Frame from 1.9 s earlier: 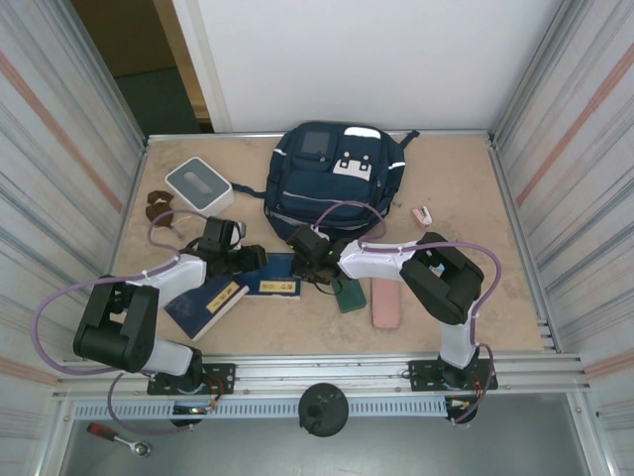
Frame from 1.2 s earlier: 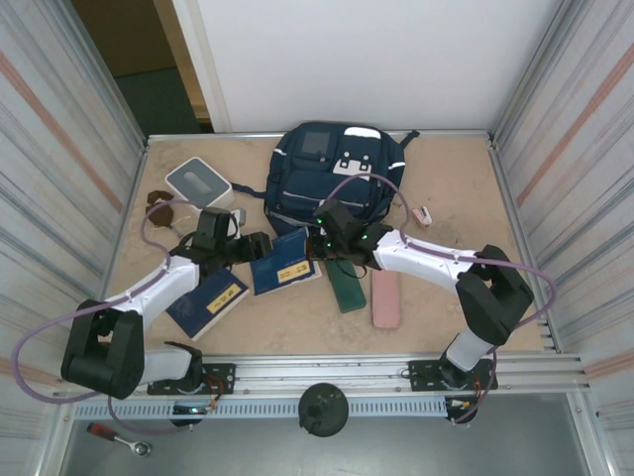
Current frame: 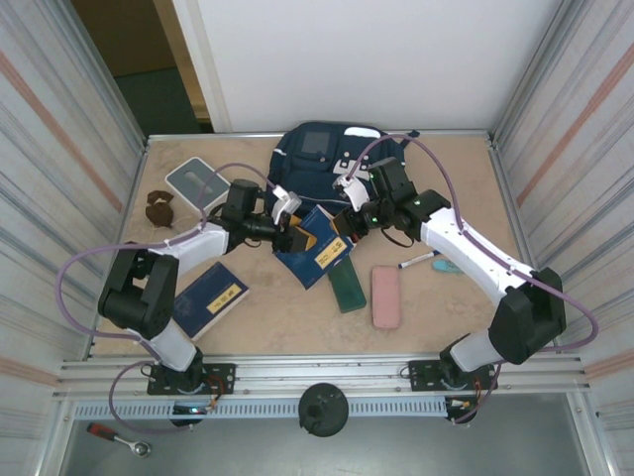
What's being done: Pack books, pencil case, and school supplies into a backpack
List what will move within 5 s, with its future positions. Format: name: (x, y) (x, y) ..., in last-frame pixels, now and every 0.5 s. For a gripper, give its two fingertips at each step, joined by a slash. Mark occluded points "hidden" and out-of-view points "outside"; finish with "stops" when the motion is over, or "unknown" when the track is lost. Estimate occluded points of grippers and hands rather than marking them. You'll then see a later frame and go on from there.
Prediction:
blue book with yellow label: (316, 247) (316, 237) (306, 193) (309, 191) (384, 186) (413, 199) (410, 214) (401, 220) (385, 224) (354, 209) (339, 186)
robot's left gripper: (316, 236)/(315, 249) (315, 236)/(315, 238) (302, 202)/(303, 204) (304, 202)/(304, 204) (300, 186)/(311, 197) (308, 187)/(317, 208) (318, 200)/(317, 225) (330, 210)/(330, 214) (327, 168)/(327, 168) (322, 156)/(322, 157) (322, 152)/(322, 153)
robot's right gripper: (332, 222)/(332, 222) (339, 210)/(347, 205) (336, 204)/(356, 195) (315, 206)/(321, 202) (371, 187)/(373, 187) (410, 211)/(412, 212) (408, 219)/(409, 221) (404, 228)/(406, 230) (387, 233)/(389, 234) (345, 209)/(347, 212) (326, 173)/(328, 176)

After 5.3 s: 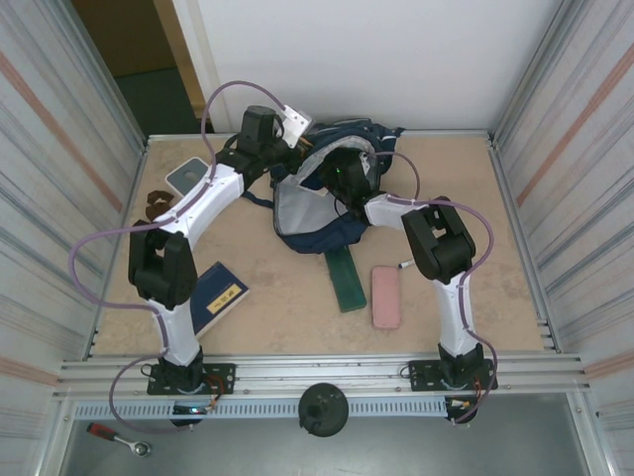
navy backpack: (332, 183) (331, 178) (323, 173) stops
dark navy book with yellow label: (207, 300) (207, 300) (207, 300) (207, 300) (214, 297) (252, 279) (256, 276) (256, 276) (264, 275) (269, 274) (274, 274)
robot's left gripper: (322, 151)/(322, 151) (320, 144)/(320, 144) (309, 155)/(319, 163) (255, 227)/(275, 230) (237, 284)/(259, 280) (283, 271)/(302, 270) (251, 239)/(272, 237) (241, 256)/(261, 251) (250, 271)/(265, 267) (265, 280)/(281, 279) (264, 281)/(277, 280)
robot's right gripper: (324, 167)/(332, 176) (333, 170)/(345, 178) (355, 203)/(371, 208) (359, 216)/(378, 219) (354, 218)/(383, 223) (357, 225)/(386, 231) (313, 256)/(341, 255) (265, 284)/(291, 280) (270, 263)/(292, 266) (285, 249)/(304, 253) (288, 268)/(297, 269)

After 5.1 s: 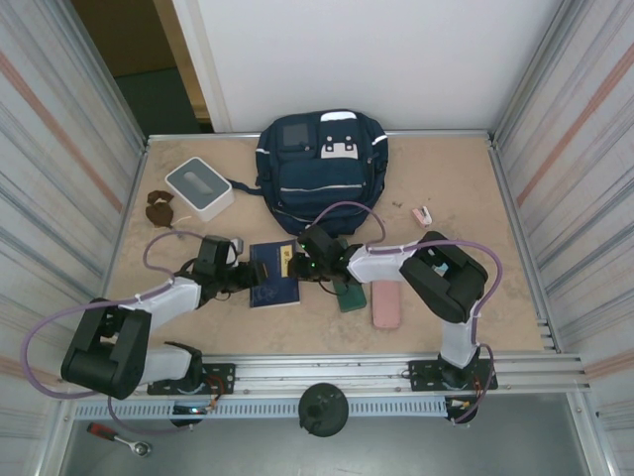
dark navy book with yellow label: (274, 274) (280, 265) (287, 246) (281, 238) (279, 219) (288, 206) (317, 206) (365, 208) (396, 210) (400, 212) (401, 214)
robot's left gripper: (264, 281)/(276, 280) (261, 272)/(275, 269) (266, 256)/(274, 253) (274, 255)/(277, 253) (274, 244)/(275, 245) (282, 226)/(282, 227) (288, 220)/(293, 223) (292, 205)/(308, 211) (318, 191)/(331, 211) (332, 190)/(338, 213) (334, 196)/(337, 207)
robot's right gripper: (289, 269)/(294, 270) (294, 256)/(294, 256) (298, 234)/(299, 234) (295, 227)/(295, 227) (301, 223)/(306, 225) (296, 213)/(303, 214) (326, 207)/(327, 207) (396, 201)/(398, 202) (400, 213)/(402, 214) (403, 216)/(404, 217) (403, 217)/(405, 218)

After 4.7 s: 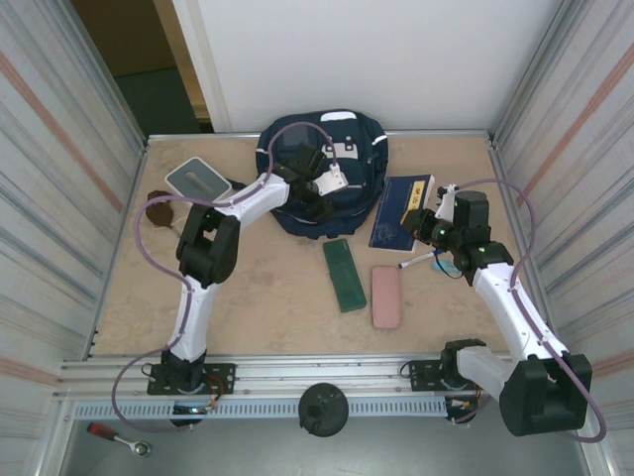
dark navy book with yellow label: (401, 213) (401, 215) (375, 199) (350, 183) (324, 167) (322, 166) (323, 165) hidden hidden hidden hidden
robot's left gripper: (333, 193)/(338, 215) (336, 201)/(337, 206) (332, 172)/(333, 173) (319, 150)/(320, 151) (321, 150)/(321, 150) (321, 147)/(321, 148) (320, 149)/(321, 150) (321, 166)/(322, 166) (269, 176)/(281, 175) (283, 209)/(294, 204) (331, 218)/(341, 217)
robot's right gripper: (403, 216)/(405, 217) (403, 218)/(405, 219) (384, 218)/(386, 220) (347, 194)/(348, 195) (326, 164)/(328, 166) (328, 161)/(336, 170) (355, 180)/(369, 188) (376, 218)/(394, 225) (375, 206)/(392, 215) (360, 195)/(373, 206) (372, 178)/(383, 190)

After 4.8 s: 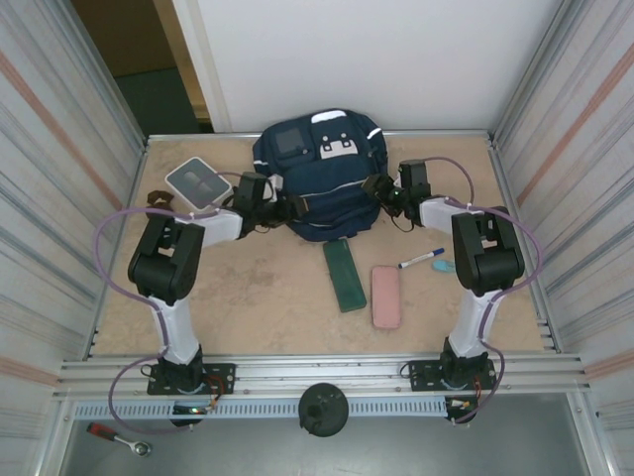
navy backpack: (321, 174) (336, 169) (339, 169) (337, 170) (330, 165) (333, 166) (333, 166) (324, 168) (316, 171) stops
robot's left gripper: (305, 218)/(316, 215) (367, 221)/(377, 225) (293, 186)/(306, 187) (301, 191)/(312, 191) (309, 228)/(320, 230) (300, 193)/(313, 197) (301, 193)/(313, 196) (310, 226)/(322, 230) (344, 240)/(352, 252) (310, 221)/(316, 238) (307, 231)/(310, 239)
robot's right gripper: (366, 184)/(377, 196) (386, 166)/(399, 177) (375, 201)/(391, 209) (371, 206)/(385, 214) (365, 179)/(378, 188) (376, 188)/(391, 196) (373, 202)/(387, 210) (375, 185)/(388, 194) (368, 162)/(381, 170) (373, 186)/(387, 193) (374, 203)/(389, 209)

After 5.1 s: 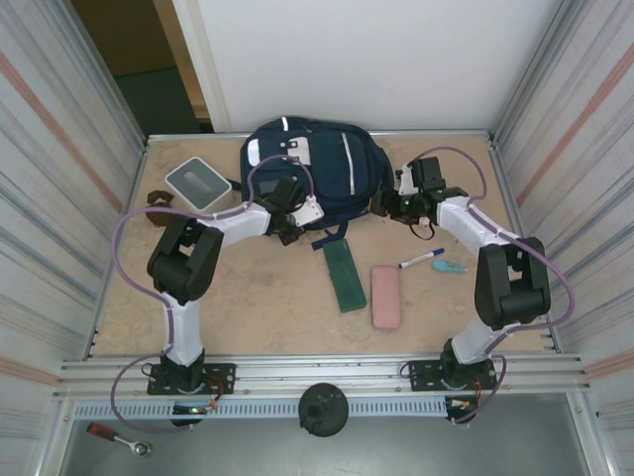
robot's left gripper: (308, 232)/(310, 236) (308, 223)/(308, 223) (307, 217)/(307, 217) (307, 217)/(307, 217) (308, 216)/(308, 216) (306, 219)/(306, 219) (301, 219)/(301, 219) (299, 219)/(299, 220) (327, 218)/(330, 237) (341, 222)/(341, 236) (334, 223)/(334, 225)
robot's right gripper: (371, 206)/(387, 211) (334, 217)/(348, 213) (316, 227)/(329, 221) (318, 224)/(330, 219) (320, 212)/(321, 211) (333, 219)/(334, 219) (352, 217)/(353, 216) (354, 221)/(355, 221) (347, 226)/(348, 225) (343, 224)/(344, 224) (351, 223)/(352, 223)

